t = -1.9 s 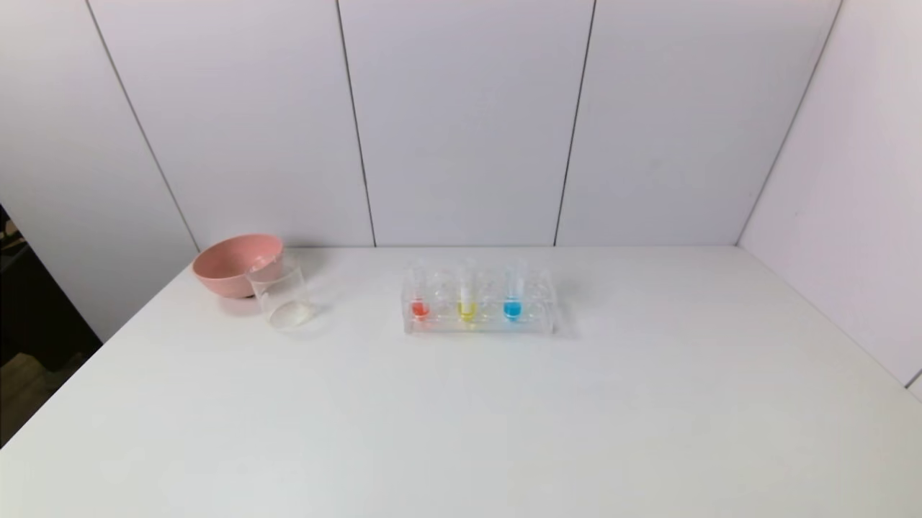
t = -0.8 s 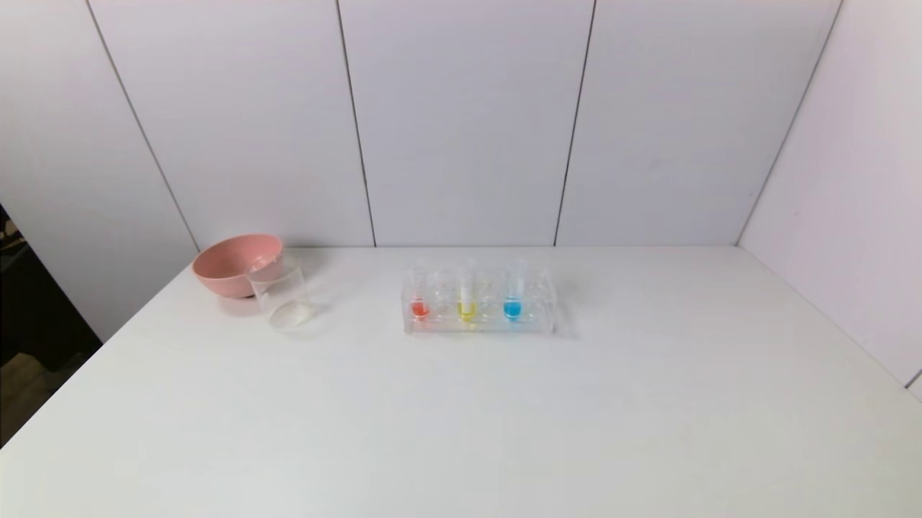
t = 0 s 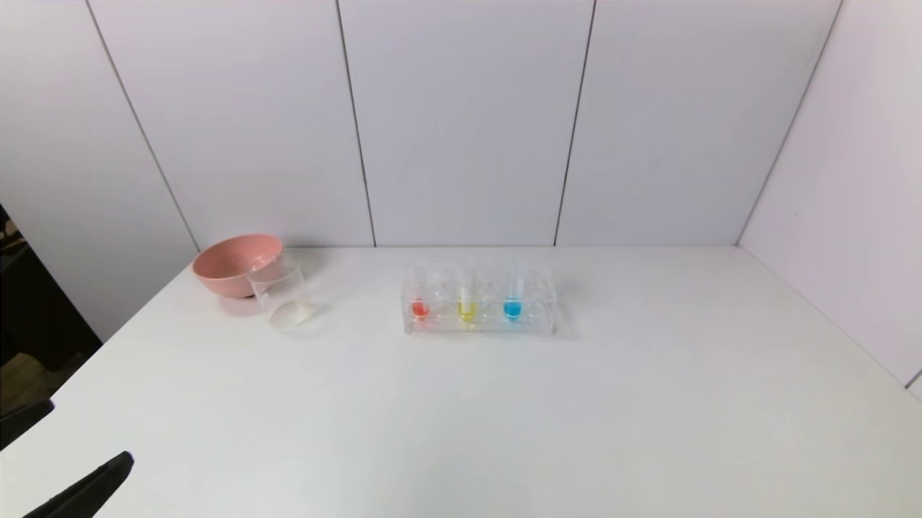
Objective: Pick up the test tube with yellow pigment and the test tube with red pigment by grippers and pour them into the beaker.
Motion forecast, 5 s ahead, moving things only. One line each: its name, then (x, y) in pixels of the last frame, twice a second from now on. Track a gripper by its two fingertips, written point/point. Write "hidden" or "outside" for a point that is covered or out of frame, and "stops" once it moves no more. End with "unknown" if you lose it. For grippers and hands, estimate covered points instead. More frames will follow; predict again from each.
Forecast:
test tube with red pigment: (418, 294) (418, 294) (418, 294) hidden hidden hidden hidden hidden (411, 259) (334, 264) (257, 269)
robot's left gripper: (55, 403)/(126, 444) (234, 343)/(292, 378) (347, 313)/(418, 325) (378, 289)/(445, 294) (387, 282)/(449, 286) (392, 278)/(451, 283) (411, 279)/(431, 281) (411, 253)/(425, 254) (404, 239)/(419, 241) (308, 254)/(323, 258) (201, 256)/(213, 260)

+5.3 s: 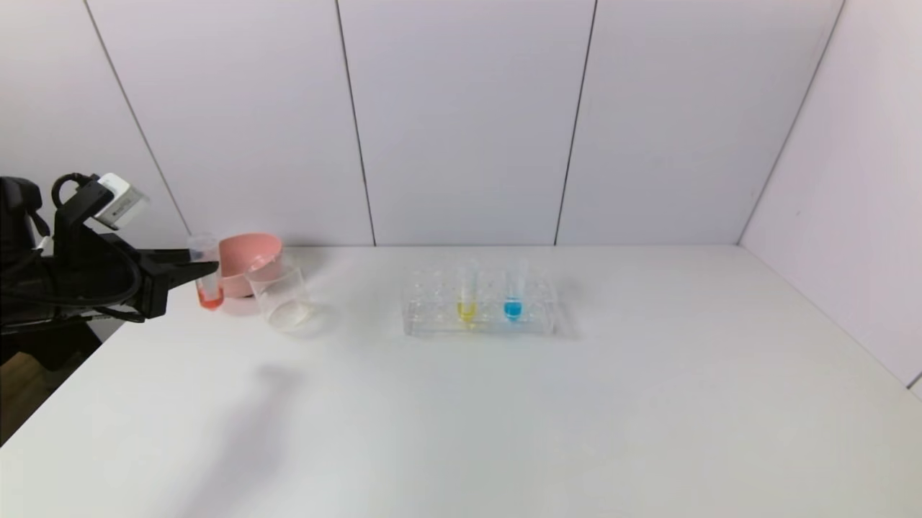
test tube with red pigment: (206, 272) (211, 272) (206, 265) (196, 262) (194, 262) (199, 259) (204, 259) (208, 258) (210, 256) (230, 253) (262, 250)
robot's left gripper: (197, 257)/(207, 264) (204, 255)/(213, 264) (204, 247)/(212, 257) (201, 243)/(208, 254) (201, 247)/(206, 259) (213, 241)/(217, 254) (222, 247)/(224, 260) (223, 245)/(225, 259) (226, 245)/(227, 259) (237, 244)/(239, 258) (260, 226)/(271, 233)

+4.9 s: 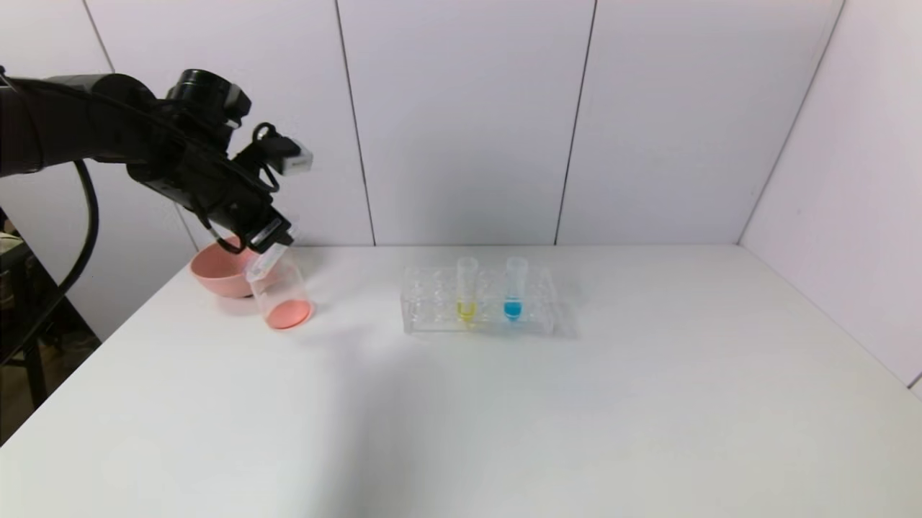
test tube with red pigment: (272, 253) (228, 241) (180, 227) (188, 222) (225, 235) (237, 248) (245, 261) stops
robot's left gripper: (274, 227)/(283, 236) (237, 228)/(251, 232) (164, 213)/(181, 213) (176, 204)/(191, 204) (214, 214)/(227, 214) (216, 221)/(237, 221) (193, 214)/(250, 215) (198, 211)/(260, 216) (177, 243)/(239, 285) (147, 270)/(186, 336) (145, 268)/(165, 339)

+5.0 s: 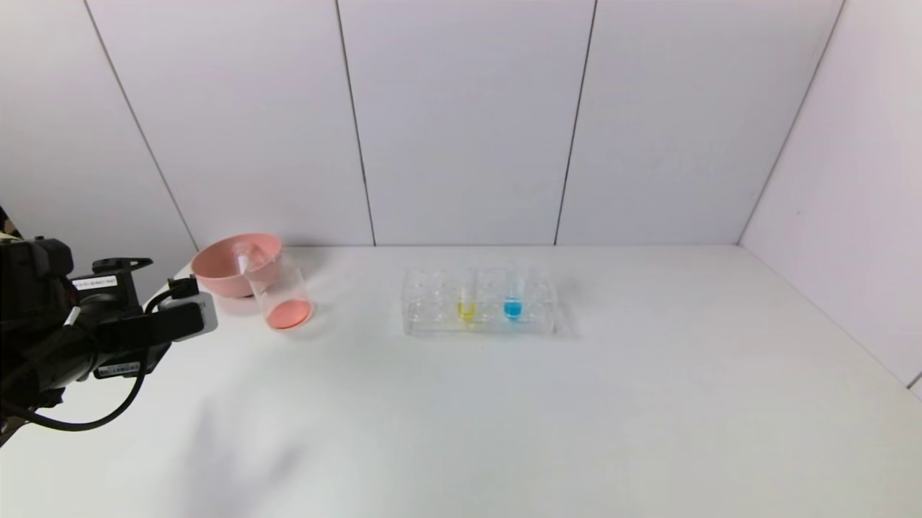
robot's left gripper: (145, 268)/(165, 339) (134, 253)/(151, 325) (143, 245)/(154, 316) (140, 223)/(174, 290) (159, 219)/(219, 265) (271, 204)/(336, 214) (383, 240)/(452, 251) (426, 266)/(492, 275) (438, 268)/(501, 275) (440, 268)/(502, 273) (447, 267)/(488, 270)

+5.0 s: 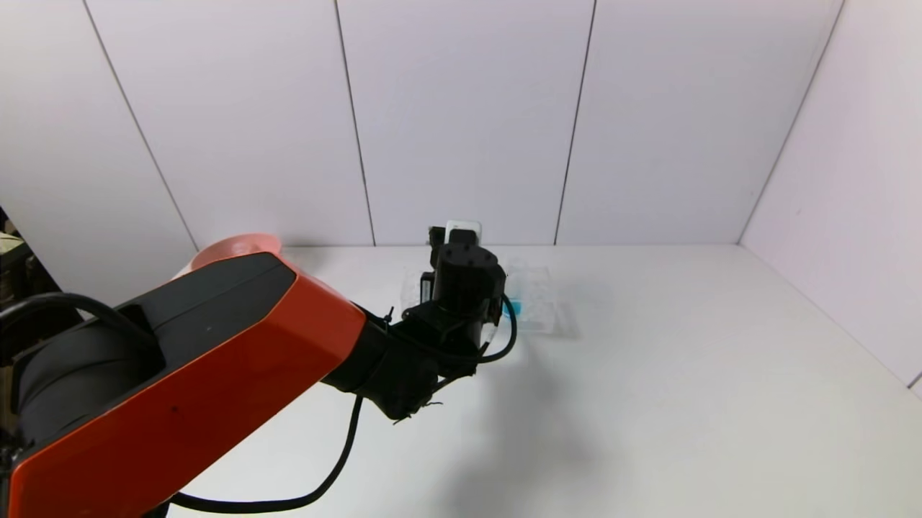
test tube with yellow pigment: hidden hidden hidden hidden (330, 233) (175, 244) (138, 233) (165, 263) (187, 263) (197, 265) (200, 269)
robot's left gripper: (447, 267)/(488, 270) (461, 266)/(474, 267) (455, 225)/(469, 226) (431, 209)/(446, 211) (306, 205)/(321, 207) (159, 215)/(174, 217) (134, 202)/(146, 207) (179, 236)/(188, 243) (206, 230)/(214, 238) (218, 243)/(224, 254) (226, 250)/(230, 262)

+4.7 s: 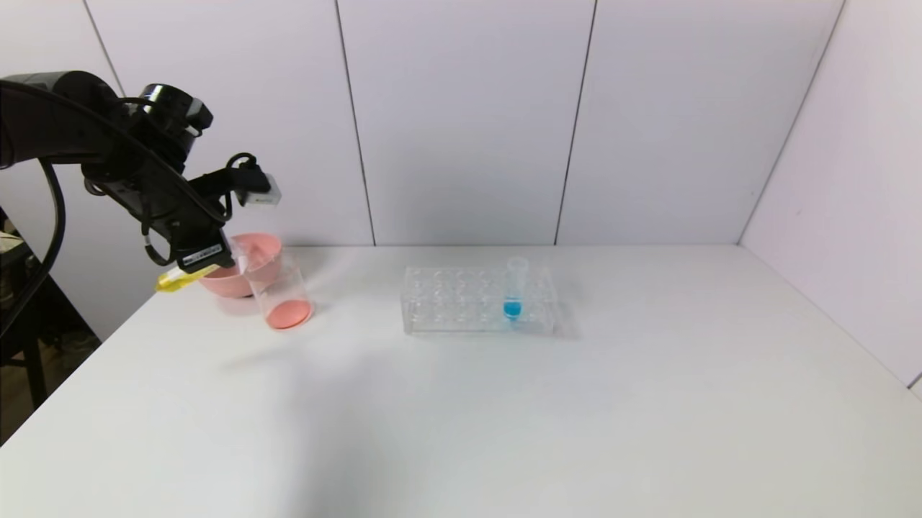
test tube with yellow pigment: (200, 269) (200, 269) (198, 268) (196, 267) (198, 266) (200, 259) (192, 243) (189, 222) (189, 208) (209, 231) (223, 249)
robot's left gripper: (222, 248)/(227, 259) (225, 249)/(229, 261) (219, 247)/(222, 260) (221, 250)/(223, 263) (227, 254)/(228, 267) (224, 250)/(226, 264) (202, 210)/(214, 218) (171, 194)/(187, 195) (179, 185)/(194, 184) (194, 203)/(210, 202) (178, 205)/(228, 200)

